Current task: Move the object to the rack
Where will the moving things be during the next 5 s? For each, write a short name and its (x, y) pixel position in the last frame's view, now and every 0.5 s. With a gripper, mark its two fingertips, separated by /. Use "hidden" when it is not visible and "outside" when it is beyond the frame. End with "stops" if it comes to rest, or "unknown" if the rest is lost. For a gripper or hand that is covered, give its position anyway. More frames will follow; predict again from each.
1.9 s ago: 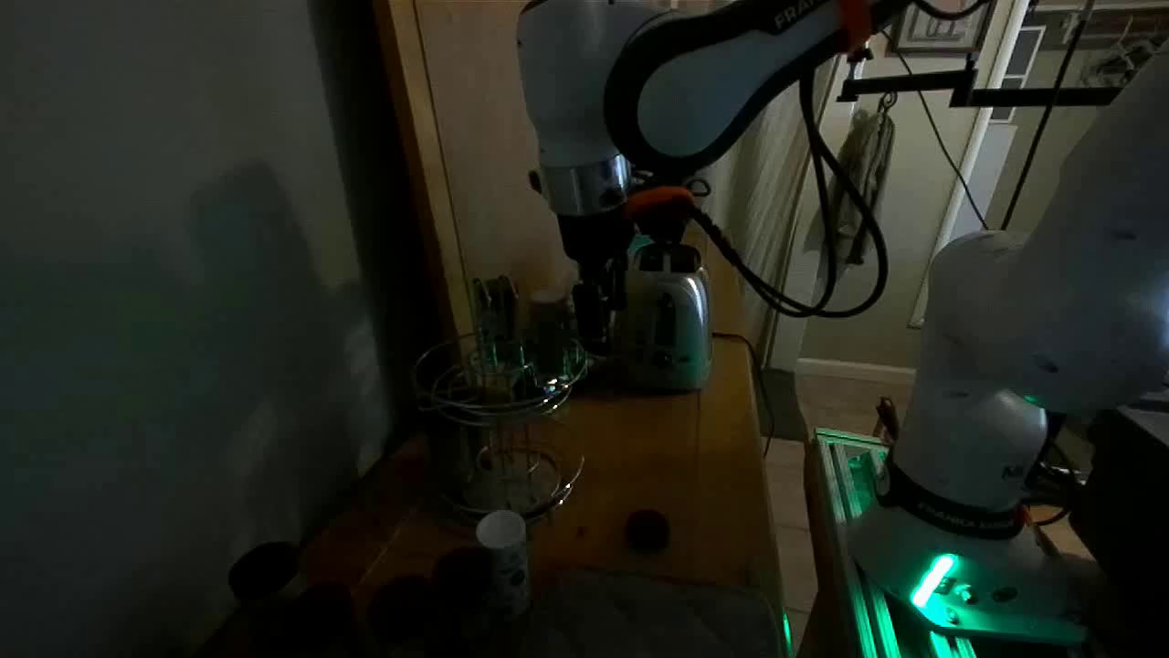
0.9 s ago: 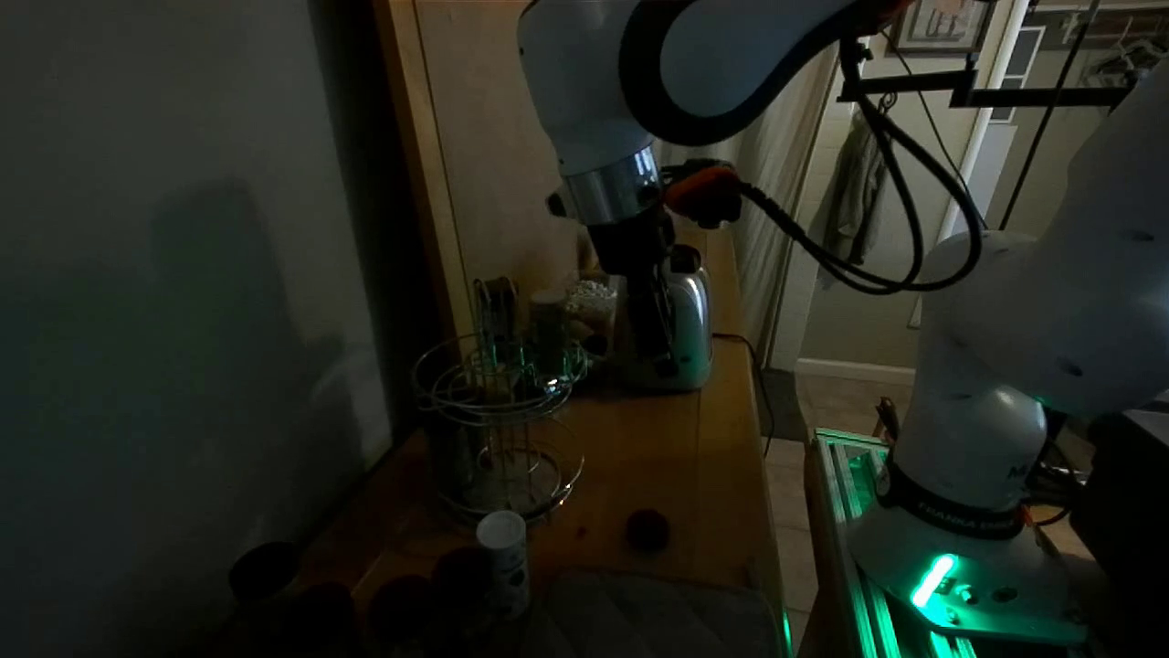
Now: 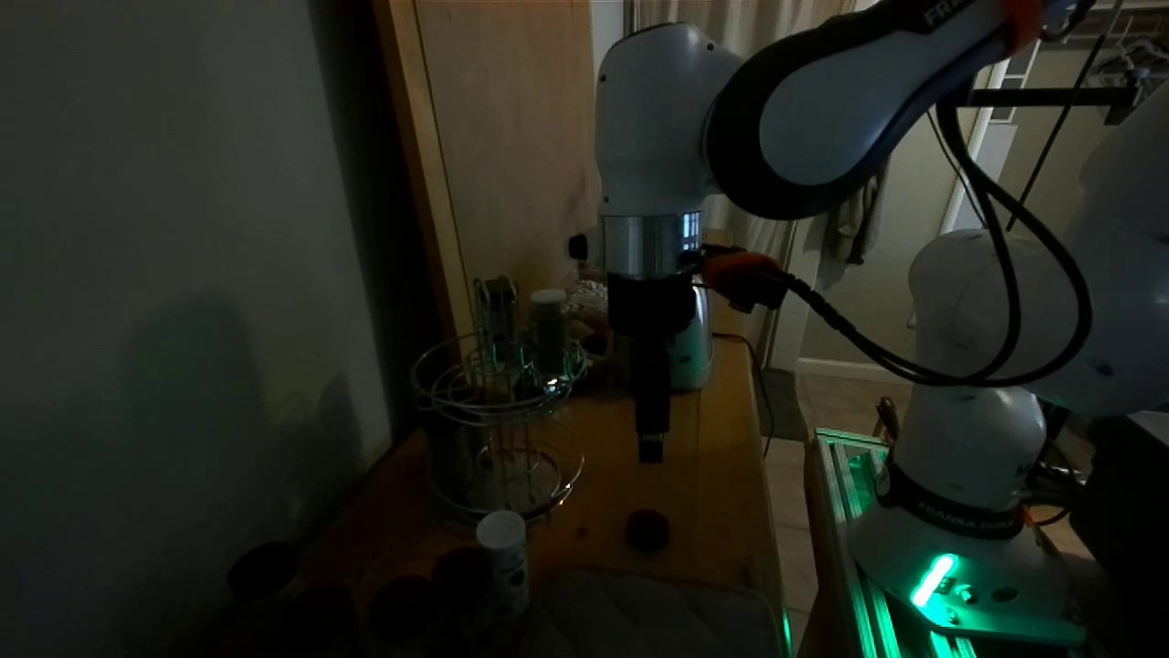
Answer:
dark round jar lid: (647, 530) (647, 530) (647, 530) (647, 530) (648, 525) (649, 521) (649, 498) (635, 430) (635, 387) (616, 339) (596, 291)
gripper: (648, 410)/(650, 456) (642, 418)/(637, 469) (630, 457)/(627, 516) (648, 476)/(647, 538) (649, 491)/(649, 534) (649, 492)/(649, 532) (653, 482)/(652, 513) (632, 408)/(630, 435) (640, 374)/(638, 401) (625, 324)/(618, 348) (609, 262)/(597, 283)

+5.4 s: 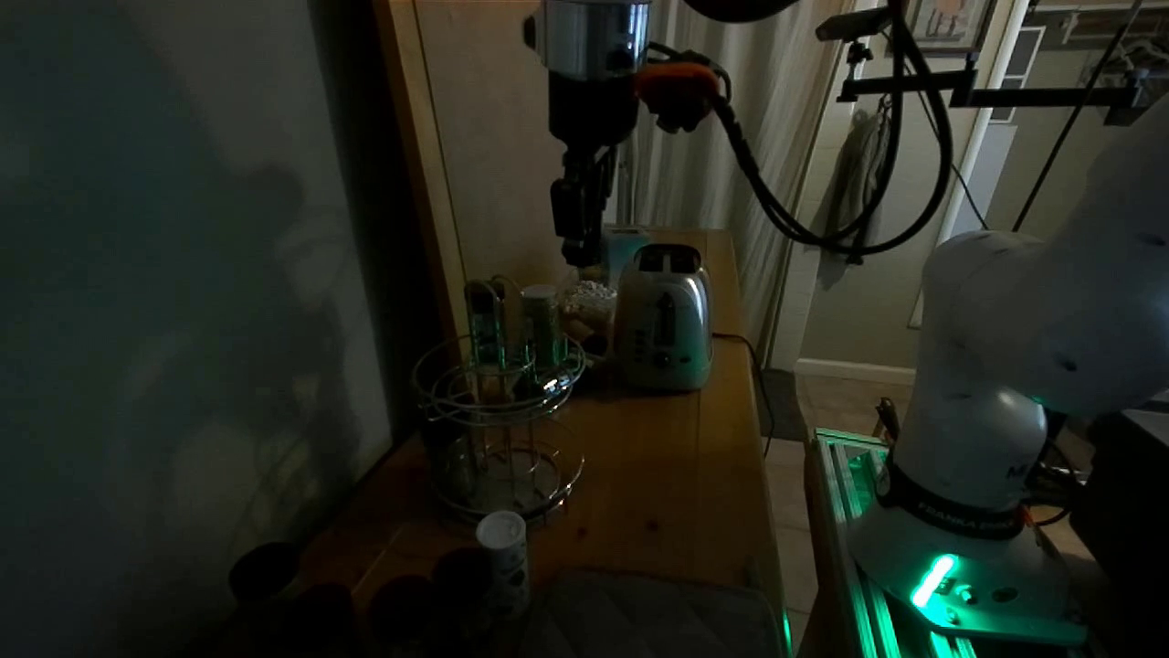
dark round jar lid: (581, 252) (563, 261) (546, 269) (532, 278) (534, 278) (539, 282) (542, 284) (544, 287) (546, 289) stops
gripper: (590, 239)/(577, 260) (563, 248)/(551, 270) (541, 266)/(529, 287) (538, 265)/(528, 286) (539, 265)/(531, 285) (545, 269)/(537, 289) (545, 270)/(538, 290) (552, 273)/(545, 293) (552, 279)/(544, 297) (554, 279)/(546, 297) (563, 281)/(555, 299)

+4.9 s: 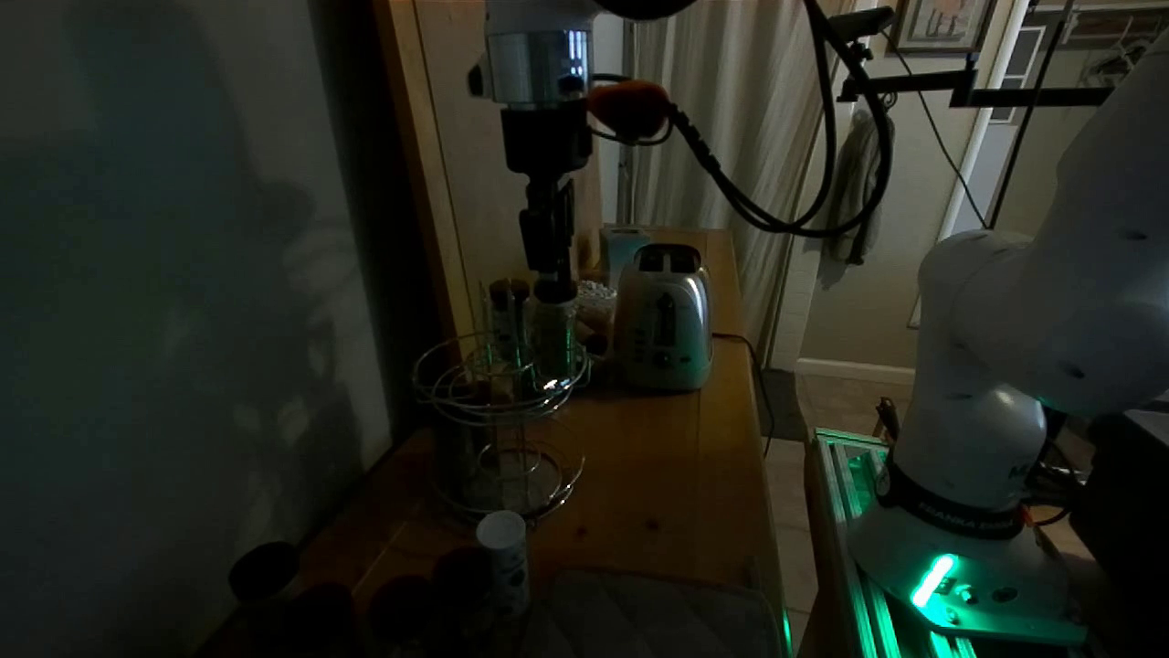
gripper: (561, 280)/(553, 298) (562, 284)/(554, 302) (561, 285)/(552, 303) (559, 286)/(550, 304) (554, 285)/(546, 303) (555, 288)/(546, 306) (553, 278)/(539, 308) (554, 270)/(536, 304) (566, 234)/(547, 261) (609, 170)/(599, 184) (652, 130)/(653, 134)

